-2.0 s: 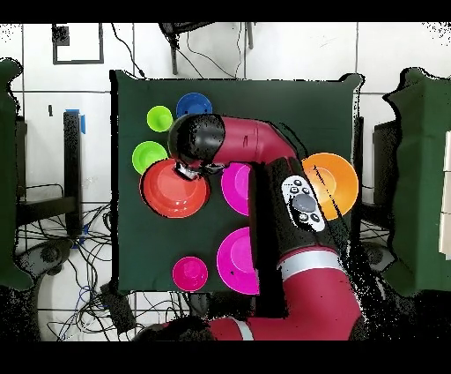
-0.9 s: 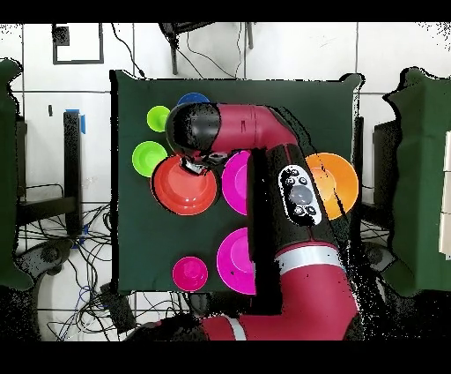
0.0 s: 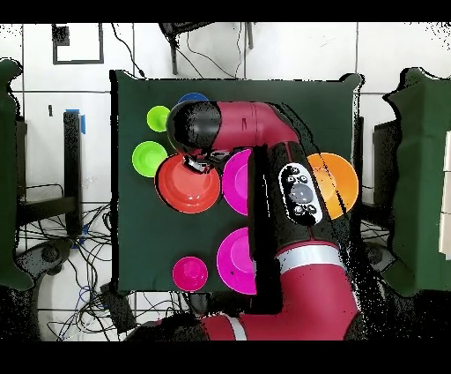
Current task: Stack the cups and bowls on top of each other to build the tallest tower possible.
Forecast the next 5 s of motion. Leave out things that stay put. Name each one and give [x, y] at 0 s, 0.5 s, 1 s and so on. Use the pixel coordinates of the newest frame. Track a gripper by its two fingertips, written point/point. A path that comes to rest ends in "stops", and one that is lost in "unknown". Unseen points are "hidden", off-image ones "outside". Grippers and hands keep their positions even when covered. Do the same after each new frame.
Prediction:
red bowl: [188, 182] [189, 182] [196, 186] [200, 189] [201, 193] [201, 193] [195, 195] [193, 198] [195, 197] [194, 193] [191, 193]
gripper: [204, 161]/[204, 161] [205, 162]/[205, 162] [210, 165]/[210, 165] [217, 170]/[217, 170] [216, 173]/[216, 173] [215, 174]/[215, 174] [210, 175]/[210, 175] [209, 179]/[209, 179] [211, 178]/[211, 178] [206, 171]/[206, 171] [202, 171]/[202, 171]

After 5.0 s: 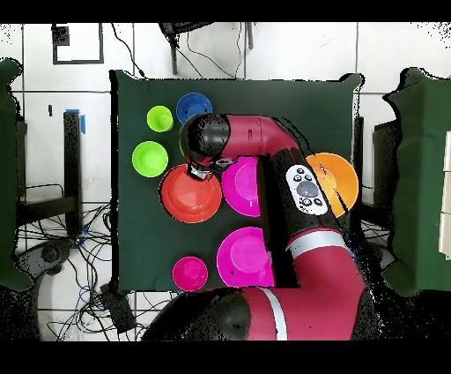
red bowl: [191, 193] [191, 193] [191, 193] [191, 192] [191, 193] [192, 194] [199, 194] stops
gripper: [202, 171]/[202, 171] [201, 171]/[201, 171] [201, 171]/[201, 171] [204, 170]/[204, 170] [202, 170]/[202, 170] [204, 172]/[204, 172] [212, 172]/[212, 172] [214, 175]/[216, 170] [218, 185]/[224, 173] [218, 186]/[224, 174] [226, 176]/[232, 163]

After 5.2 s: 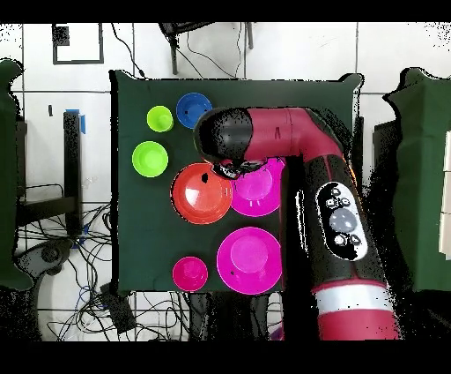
gripper: [234, 170]/[241, 156] [244, 155]/[253, 140] [247, 140]/[256, 126] [256, 140]/[266, 125] [266, 142]/[276, 128] [266, 138]/[276, 124] [266, 139]/[275, 124] [265, 141]/[274, 126] [266, 140]/[274, 125] [267, 138]/[275, 123] [254, 137]/[262, 122]

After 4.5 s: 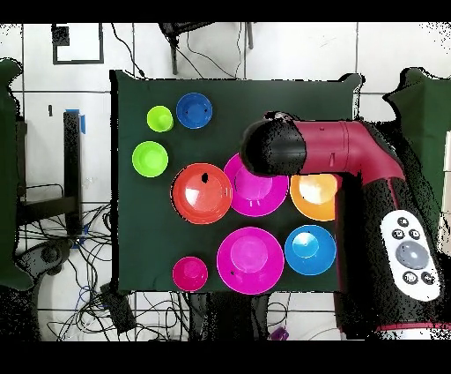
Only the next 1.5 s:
gripper: [267, 138]/[275, 123] [254, 137]/[262, 122] [238, 133]/[245, 117] [240, 130]/[247, 115]

